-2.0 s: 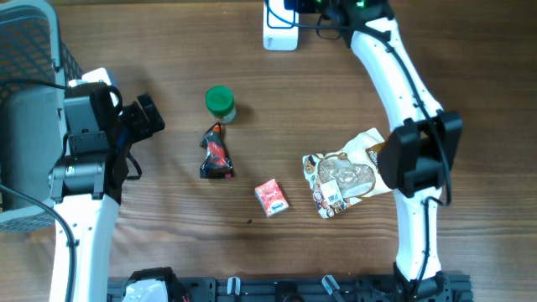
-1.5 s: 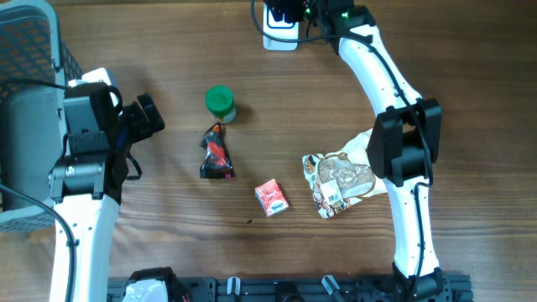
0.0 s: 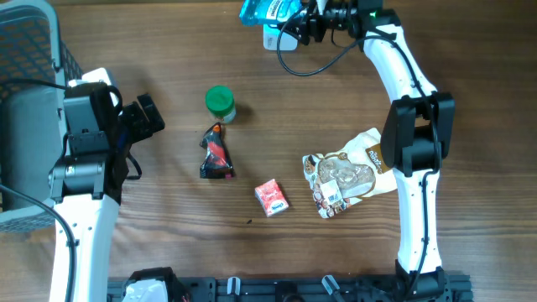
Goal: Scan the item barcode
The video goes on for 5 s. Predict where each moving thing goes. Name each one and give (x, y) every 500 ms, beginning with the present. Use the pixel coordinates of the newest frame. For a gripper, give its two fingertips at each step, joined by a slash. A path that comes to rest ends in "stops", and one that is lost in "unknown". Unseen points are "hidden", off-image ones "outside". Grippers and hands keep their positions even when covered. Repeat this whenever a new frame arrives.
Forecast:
blue mouthwash bottle: (270, 10) (271, 13) (272, 15) (329, 27) (400, 41) (481, 60) (489, 67) (499, 106) (494, 118) (491, 116) (490, 114)
robot's right gripper: (278, 25)/(288, 2) (279, 26)/(290, 4) (282, 30)/(291, 8) (296, 12)/outside (380, 15)/(417, 12) (498, 32)/(534, 49) (501, 31)/(531, 53) (498, 82)/(523, 103) (507, 88)/(533, 112) (474, 96)/(498, 120) (340, 136)/(377, 158)

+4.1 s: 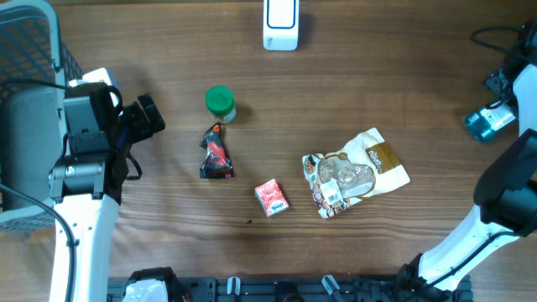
robot's right gripper: (503, 88)/(529, 113) (438, 85)/(469, 112) (325, 145)/(363, 167) (328, 172)/(354, 200) (330, 158)/(354, 190) (357, 144)/(380, 180) (353, 150)/(374, 184) (350, 154)/(366, 176) (348, 157)/(361, 175) (354, 151)/(367, 170) (367, 149)/(388, 188)

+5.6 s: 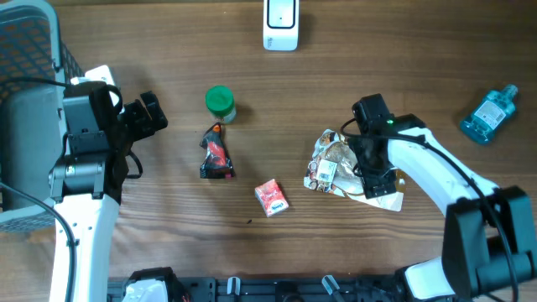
white and brown snack pouch: (354, 170) (353, 167) (350, 163) (351, 160) (362, 153) (349, 122) (335, 72) (315, 28) (273, 7) (270, 10) (275, 6)
robot's right gripper: (360, 155)/(372, 192) (357, 157)/(363, 176) (357, 159)/(361, 172) (358, 155)/(363, 170) (376, 146)/(378, 163) (361, 116)/(364, 134) (345, 102)/(347, 121) outside/(329, 8) outside outside outside

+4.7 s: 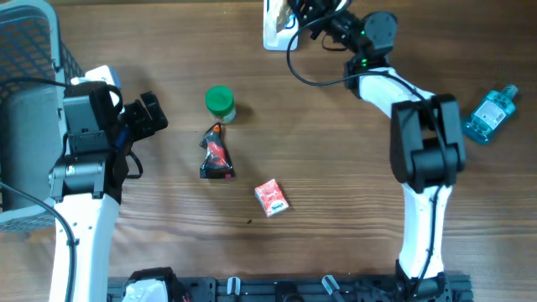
white and brown snack pouch: (281, 8) (271, 4) (268, 11) (268, 16) (276, 14) (304, 15) (352, 30) (399, 45) (457, 99) (498, 122) (528, 151)
robot's right gripper: outside outside outside (268, 1)/outside outside outside outside/(293, 2) (421, 23)/(433, 38) (493, 104)/(495, 121) (534, 133)/(528, 149) outside

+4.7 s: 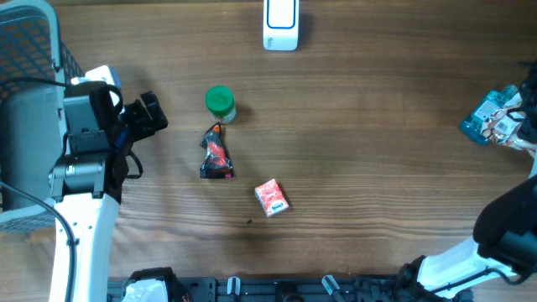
white and brown snack pouch: (520, 128) (530, 159) hidden (524, 160) stops
small red tissue pack: (271, 197) (271, 197) (271, 197) (271, 197) hidden hidden (270, 196) (269, 194) (258, 184) (270, 128) (275, 72)
robot's right gripper: outside (527, 98)/(535, 140) (338, 91)/(370, 125) (262, 171)/(284, 207) (259, 183)/(277, 216) (253, 188)/(274, 220) (249, 186)/(270, 218) (263, 185)/(278, 212) (253, 184)/(271, 202) (267, 124)/(292, 126) (263, 66)/(289, 61)

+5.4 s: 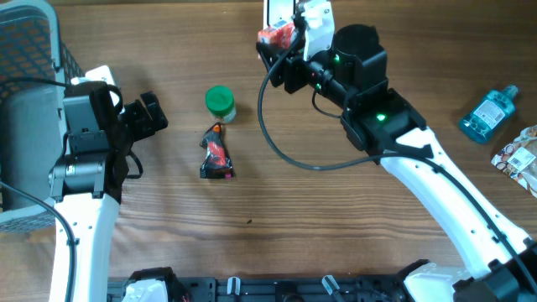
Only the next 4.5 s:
small red tissue pack: (277, 36) (277, 74) (268, 56) (260, 16) hidden hidden (272, 2) (251, 57) (246, 70) (246, 70)
robot's right gripper: (258, 48)/(286, 32) (251, 119)/(259, 82) (265, 90)/(270, 54) (259, 6)/(264, 9) outside outside outside/(266, 5) outside/(263, 13) (235, 30)/(250, 63) (250, 34)/(283, 50)

